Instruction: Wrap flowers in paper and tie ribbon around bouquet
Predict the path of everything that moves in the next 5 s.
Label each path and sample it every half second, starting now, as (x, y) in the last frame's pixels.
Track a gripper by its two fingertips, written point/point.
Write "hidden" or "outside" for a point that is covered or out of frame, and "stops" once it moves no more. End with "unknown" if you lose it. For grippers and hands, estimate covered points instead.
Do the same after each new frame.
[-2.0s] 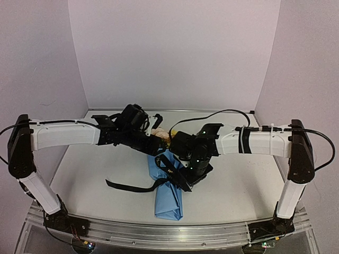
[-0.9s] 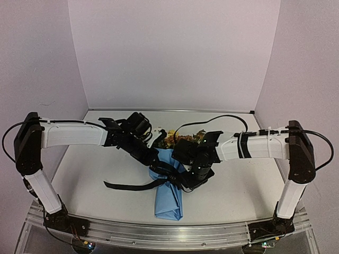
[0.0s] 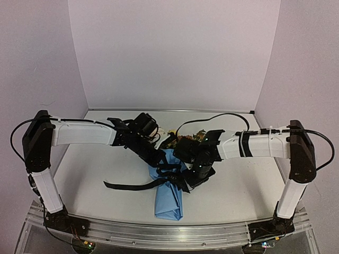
left gripper: (179, 166)/(173, 175) (166, 162)/(162, 166) (161, 159)/(154, 163) (158, 158)/(149, 163) (161, 166)/(156, 174) (165, 169)/(161, 176) (164, 171)/(161, 175) (153, 172)/(151, 175) (144, 172)/(143, 175) stops
right gripper: (185, 185)/(189, 188) (185, 178)/(190, 184) (184, 177)/(189, 183) (183, 177)/(188, 182) (183, 177)/(188, 182) (183, 177)/(187, 182) (185, 178)/(190, 183) (193, 181)/(197, 185) (198, 183)/(201, 186) (187, 179)/(190, 183) (175, 175)/(179, 179)

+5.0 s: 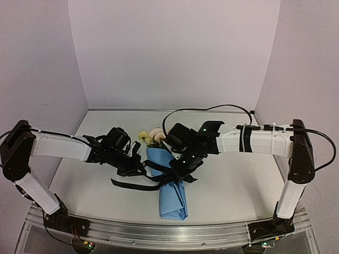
black ribbon with gold lettering: (158, 178) (158, 178) (159, 178) (159, 178) (159, 178) (160, 178) (162, 179) (163, 179) stops
left gripper: (147, 172)/(145, 175) (148, 172)/(146, 175) (149, 172)/(147, 175) (149, 171)/(147, 174) (150, 170)/(148, 173) (151, 169)/(149, 172) (153, 168)/(151, 171) (156, 166)/(154, 169) (160, 169)/(157, 173) (162, 172)/(157, 176) (162, 174)/(158, 180)
right gripper: (175, 175)/(179, 179) (192, 174)/(197, 177) (209, 183)/(216, 187) (203, 181)/(209, 186) (196, 179)/(203, 185) (196, 179)/(203, 185) (201, 180)/(207, 185) (207, 182)/(211, 186) (212, 182)/(216, 187) (215, 183)/(219, 188) (217, 182)/(221, 188)

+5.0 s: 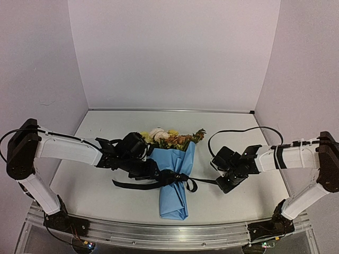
left gripper: (162, 174)/(158, 179) (163, 176)/(158, 182) (163, 174)/(159, 179) (163, 172)/(160, 176) (164, 171)/(160, 175) (164, 171)/(160, 175) (153, 171)/(151, 175) (143, 170)/(141, 174) (133, 169)/(131, 173) (128, 169)/(126, 172) (132, 168)/(129, 170)
right gripper: (217, 182)/(221, 188) (216, 181)/(220, 187) (210, 181)/(214, 189) (204, 181)/(208, 190) (194, 182)/(197, 191) (188, 183)/(192, 190) (199, 179)/(203, 187) (203, 182)/(206, 189) (206, 185)/(209, 193) (207, 189)/(210, 196) (200, 187)/(206, 193)

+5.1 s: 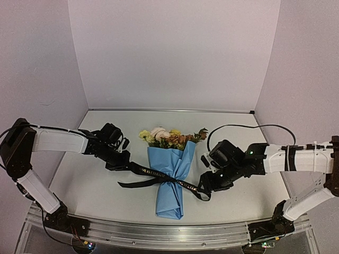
left gripper: (132, 167)/(130, 170) (132, 167)/(130, 170) (133, 168)/(131, 170) (133, 168)/(131, 170) (133, 168)/(131, 170) (134, 167)/(131, 170) (135, 165)/(132, 169) (137, 164)/(132, 168) (144, 162)/(137, 168) (151, 161)/(143, 168) (166, 167)/(154, 173)
right gripper: (199, 186)/(204, 193) (189, 188)/(194, 192) (188, 187)/(193, 190) (189, 185)/(195, 189) (190, 187)/(196, 191) (190, 188)/(196, 191) (190, 186)/(195, 190) (189, 185)/(194, 188) (191, 185)/(195, 188) (192, 184)/(197, 187) (194, 183)/(198, 187)

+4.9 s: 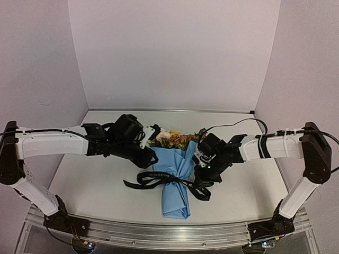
left gripper: (158, 160)/(147, 167) (174, 178)/(166, 183) (179, 181)/(172, 185) (180, 180)/(174, 184) (180, 180)/(175, 184) (179, 181)/(175, 184) (178, 181)/(175, 184) (177, 181)/(174, 184) (177, 181)/(173, 184) (175, 181)/(172, 184) (172, 176)/(165, 182)
right gripper: (194, 183)/(198, 187) (192, 182)/(195, 186) (192, 182)/(195, 185) (193, 182)/(197, 186) (194, 182)/(198, 186) (198, 181)/(202, 184) (204, 179)/(208, 182) (210, 177)/(214, 180) (213, 175)/(216, 178) stops

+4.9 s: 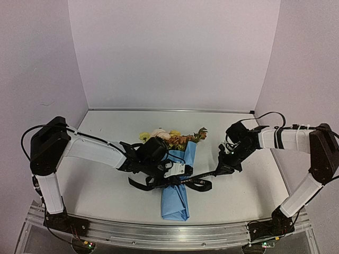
left gripper: (174, 181)/(169, 185) (164, 164)/(154, 173) (155, 162)/(143, 173) (154, 177)/(146, 185) (156, 185)/(152, 190) (147, 181)/(145, 185) (139, 177)/(137, 181) (136, 175)/(134, 179) (138, 171)/(135, 177) (139, 153)/(134, 163) (140, 131)/(132, 144)
right gripper: (214, 173)/(218, 175) (212, 178)/(217, 182) (209, 182)/(215, 186) (205, 182)/(212, 187) (204, 183)/(209, 188) (208, 184)/(212, 189) (211, 186)/(215, 190) (213, 186)/(216, 190) (213, 185)/(218, 188) (212, 178)/(220, 181) (216, 169)/(225, 173)

